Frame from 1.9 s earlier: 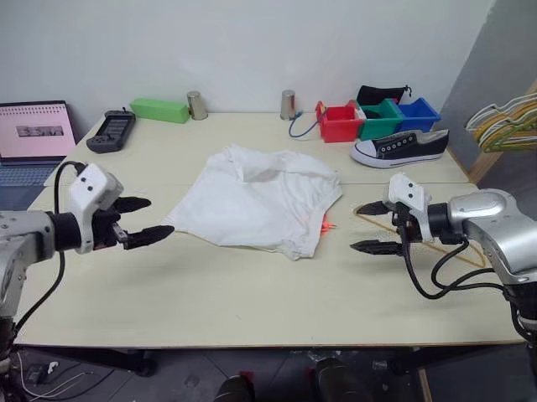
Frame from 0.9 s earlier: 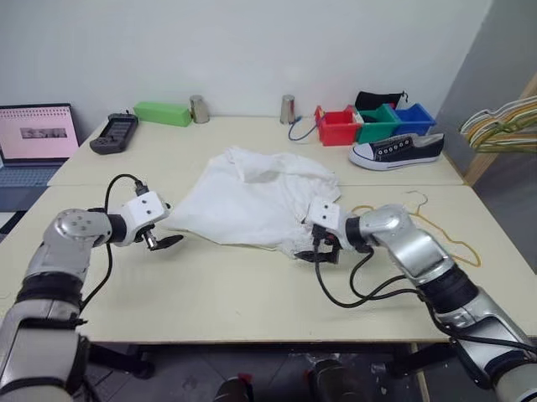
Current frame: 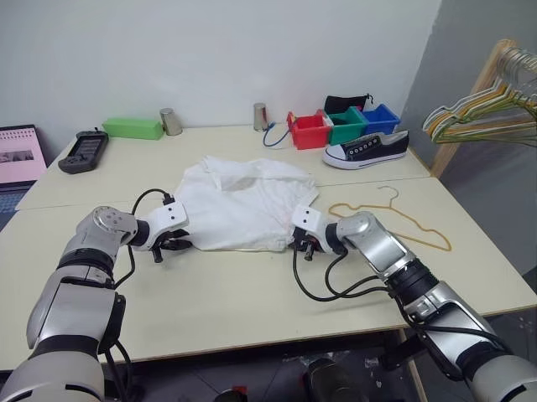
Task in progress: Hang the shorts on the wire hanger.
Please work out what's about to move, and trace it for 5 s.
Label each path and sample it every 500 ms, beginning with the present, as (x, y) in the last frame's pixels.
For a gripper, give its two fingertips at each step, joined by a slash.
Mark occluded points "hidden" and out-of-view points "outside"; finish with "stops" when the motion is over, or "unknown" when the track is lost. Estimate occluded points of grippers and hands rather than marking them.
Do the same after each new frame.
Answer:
white shorts: (243, 205) (242, 213) (260, 254) (242, 153) (243, 172) (254, 226) (256, 247) (253, 254) (247, 258) (242, 262) (236, 264)
yellow wire hanger: (389, 220) (383, 218) (381, 221) (385, 217) (388, 218) (405, 227) (408, 228) (404, 226) (397, 223) (389, 219) (383, 218)
left gripper: (189, 234)/(192, 244) (195, 263)/(199, 268) (210, 282)/(213, 286) (185, 175)/(187, 179) (178, 185)/(180, 190) (186, 256)/(187, 262) (191, 287)/(192, 294) (223, 270)/(224, 287) (265, 238)/(273, 263) (307, 205)/(322, 239) (318, 199)/(336, 236)
right gripper: (291, 239)/(289, 245) (309, 234)/(308, 239) (347, 270)/(346, 275) (318, 179)/(317, 184) (302, 186)/(300, 191) (316, 253)/(313, 259) (323, 284)/(321, 292) (345, 273)/(340, 286) (385, 245)/(371, 259) (425, 217)/(402, 232) (424, 221)/(411, 229)

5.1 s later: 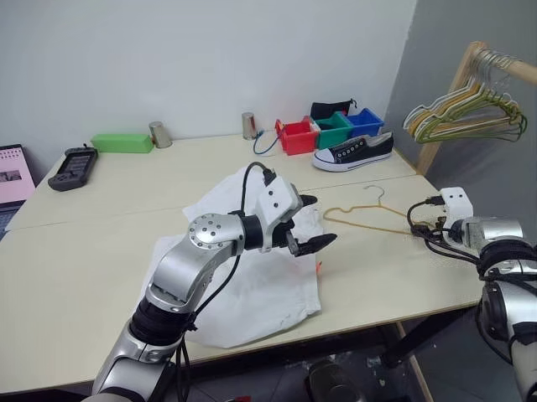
yellow wire hanger: (382, 218) (387, 214) (393, 209) (369, 181) (340, 145) (310, 124) (281, 139) (271, 138) (260, 137) (262, 137) (256, 149)
left gripper: (318, 199)/(337, 236) (317, 199)/(336, 235) (315, 198)/(334, 234) (281, 171)/(304, 203) (239, 138)/(266, 164) (198, 119)/(220, 146) (221, 146)/(229, 178) (228, 156)/(233, 180) (233, 168)/(235, 180) (232, 172)/(234, 178) (220, 170)/(222, 174)
right gripper: (421, 224)/(411, 229) (420, 226)/(414, 230) (421, 227)/(418, 230) (408, 190)/(405, 194) (391, 144)/(388, 148) (373, 108)/(370, 113) (351, 118)/(348, 122) (342, 113)/(340, 117) (335, 108)/(333, 113) (336, 106)/(334, 112) (348, 138)/(328, 173)

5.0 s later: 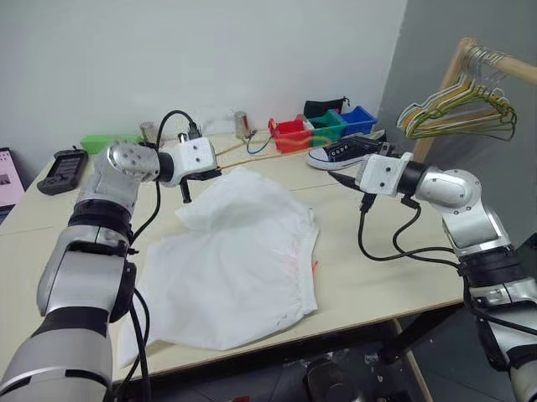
white shorts: (230, 265) (231, 265) (231, 265) (232, 265) (233, 264) (234, 264) (238, 263) (245, 260) (253, 254) (258, 251) (269, 248)
yellow wire hanger: (256, 149) (286, 177) (297, 178) (295, 177) (299, 176) (304, 175) (328, 191) (386, 258) (401, 305) (389, 293) (379, 290)
left gripper: (220, 170)/(222, 174) (242, 172)/(242, 177) (251, 169)/(251, 173) (247, 166)/(248, 174) (247, 153)/(253, 174) (248, 140)/(258, 175) (254, 165)/(267, 206) (250, 235)/(266, 271) (251, 249)/(269, 287) stops
right gripper: (348, 138)/(328, 173) (348, 169)/(331, 191) (344, 175)/(340, 186) (342, 177)/(341, 182) (347, 181)/(345, 185) (351, 184)/(349, 188) (372, 218)/(371, 222) (415, 313)/(414, 317) (430, 368)/(430, 372) (411, 357)/(411, 361) (395, 354)/(395, 358)

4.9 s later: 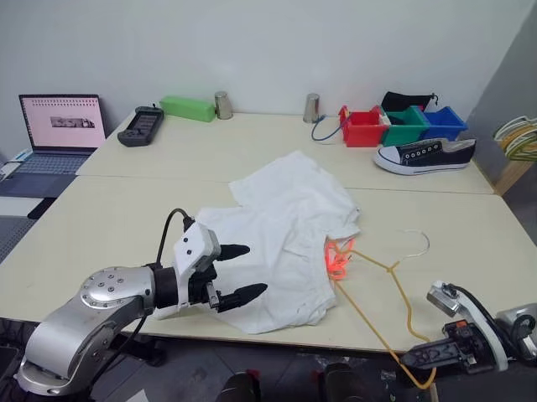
white shorts: (268, 248) (272, 246) (276, 245) (278, 243) (279, 242) (271, 237) (248, 233) (236, 237) (221, 243) (212, 245) (210, 246)
yellow wire hanger: (380, 291) (375, 282) (369, 272) (375, 255) (373, 245) (349, 203) (297, 179) (280, 179) (272, 181) (269, 182) (261, 181)
left gripper: (250, 249)/(268, 286) (250, 248)/(268, 286) (251, 247)/(268, 285) (254, 246)/(271, 285) (254, 246)/(272, 283) (245, 207)/(262, 244) (234, 129)/(248, 173) (237, 143)/(241, 185) (237, 157)/(235, 188) (235, 169)/(233, 182) (228, 177)/(228, 181)
right gripper: (400, 358)/(400, 362) (375, 338)/(375, 341) (351, 317)/(350, 321) (362, 299)/(362, 303) (357, 286)/(356, 289) (352, 252)/(351, 256) (326, 217)/(325, 221) (324, 206)/(324, 210) (324, 198)/(323, 202) (319, 195)/(319, 199) (312, 202)/(311, 206)

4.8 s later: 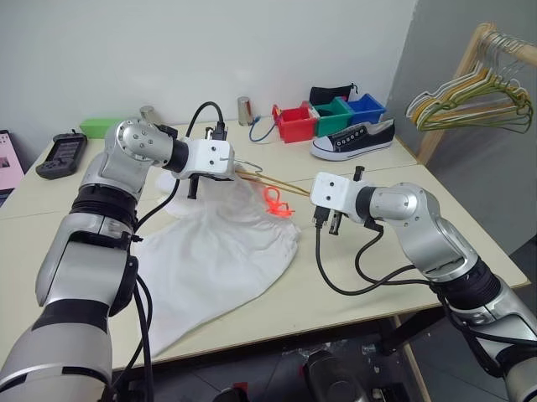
white shorts: (211, 245) (210, 248) (209, 252) (212, 253) (215, 252) (234, 248) (247, 246) (263, 238) (284, 225) (284, 228) (284, 232)
yellow wire hanger: (267, 181) (252, 180) (237, 179) (232, 181) (232, 183) (234, 191) (236, 198) (251, 197) (272, 188) (275, 192) (278, 194)
left gripper: (233, 173)/(233, 178) (220, 181)/(221, 186) (207, 189)/(208, 194) (202, 194)/(204, 198) (201, 196)/(203, 200) (206, 203)/(207, 207) (207, 210)/(208, 213) (217, 208)/(218, 211) (239, 199)/(240, 203) (243, 199)/(244, 203) (246, 199)/(247, 203)
right gripper: (316, 194)/(315, 199) (305, 213)/(304, 218) (295, 233)/(292, 238) (281, 235)/(278, 238) (276, 227)/(275, 230) (302, 215)/(301, 218) (316, 205)/(315, 209) (299, 194)/(299, 197) (285, 182)/(282, 189) (306, 186)/(296, 207) (323, 190)/(309, 221)

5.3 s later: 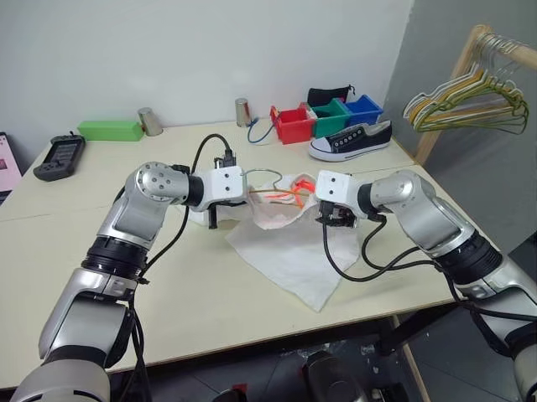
white shorts: (284, 233) (284, 232) (283, 231) (310, 237) (344, 245) (424, 223) (456, 212) (470, 210) (475, 209) (474, 212) (474, 204)
yellow wire hanger: (278, 194) (275, 192) (280, 190) (329, 196) (384, 203) (495, 190) hidden hidden hidden hidden hidden
left gripper: (246, 199)/(247, 203) (244, 197)/(245, 201) (253, 178)/(251, 202) (270, 168)/(279, 202) (299, 162)/(315, 202) (369, 144)/(394, 183) (375, 137)/(404, 175) (375, 134)/(403, 174) (373, 135)/(402, 175) (349, 142)/(376, 177) (274, 142)/(306, 160)
right gripper: (324, 193)/(315, 219) (321, 197)/(320, 202) (324, 199)/(322, 204) (357, 217)/(355, 221) (393, 240)/(390, 245) (493, 222)/(491, 226) (519, 205)/(515, 209) (525, 195)/(521, 199) (534, 181)/(503, 188) (516, 156)/(475, 159) (445, 138)/(389, 140)

